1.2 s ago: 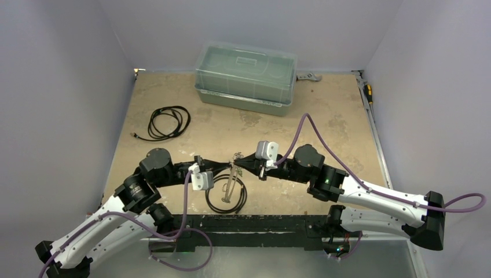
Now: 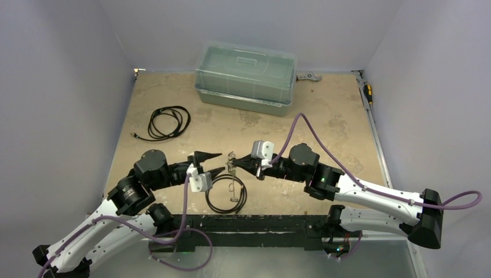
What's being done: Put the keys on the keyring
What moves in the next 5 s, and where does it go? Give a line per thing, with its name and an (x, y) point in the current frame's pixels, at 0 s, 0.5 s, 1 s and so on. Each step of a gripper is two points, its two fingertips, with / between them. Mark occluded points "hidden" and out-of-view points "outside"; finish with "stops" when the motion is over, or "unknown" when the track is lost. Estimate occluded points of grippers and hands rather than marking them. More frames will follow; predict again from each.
large metal keyring: (232, 176) (233, 174) (233, 171) (238, 170) (237, 169) (242, 167) (228, 167) (226, 167) (233, 169) (246, 162) (250, 153)
robot's left gripper: (223, 155)/(225, 167) (224, 157)/(228, 174) (224, 157)/(230, 172) (225, 155)/(231, 166) (229, 154)/(234, 163) (237, 158)/(240, 163) (232, 157)/(233, 158) (225, 153)/(226, 154) (226, 150)/(227, 151) (231, 147)/(232, 148) (238, 138)/(238, 139)
robot's right gripper: (232, 161)/(232, 161) (232, 163)/(232, 163) (233, 161)/(233, 161) (235, 155)/(235, 155) (234, 153)/(234, 153) (234, 153)/(234, 153) (234, 153)/(234, 153) (233, 153)/(233, 153) (234, 155)/(243, 137) (256, 137)/(274, 123) (275, 127)/(296, 118)

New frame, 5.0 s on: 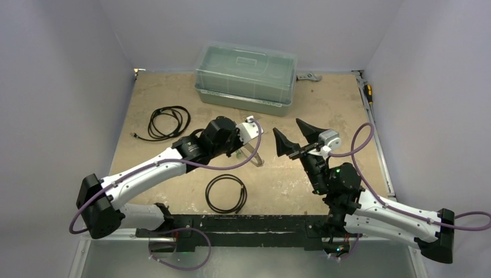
large metal keyring: (250, 153) (255, 142) (254, 150) (256, 154) (256, 156) (257, 157) (259, 159) (260, 156) (262, 150) (263, 142) (263, 142)
black-headed key: hidden hidden hidden hidden hidden hidden (259, 181) (259, 176) (261, 170) (265, 163) (265, 163)
keys with green tag: hidden (239, 146) hidden (230, 150) (230, 151) hidden hidden hidden hidden (237, 148) (237, 148)
robot's left gripper: (238, 138)/(238, 139) (247, 121)/(248, 122) (247, 158)/(247, 159) (252, 168)/(253, 169) (254, 175)/(261, 182) (243, 163)/(262, 175) (235, 164)/(253, 169) (234, 164)/(251, 168) (241, 148)/(259, 153) (228, 128)/(251, 133) (176, 108)/(207, 107)
robot's right gripper: (275, 127)/(296, 118) (281, 125)/(303, 118) (287, 124)/(309, 118) (286, 124)/(308, 118) (288, 123)/(310, 118) (287, 124)/(309, 119) (285, 123)/(307, 118) (284, 124)/(306, 118) (284, 123)/(306, 118) (286, 124)/(308, 119) (278, 125)/(301, 119)

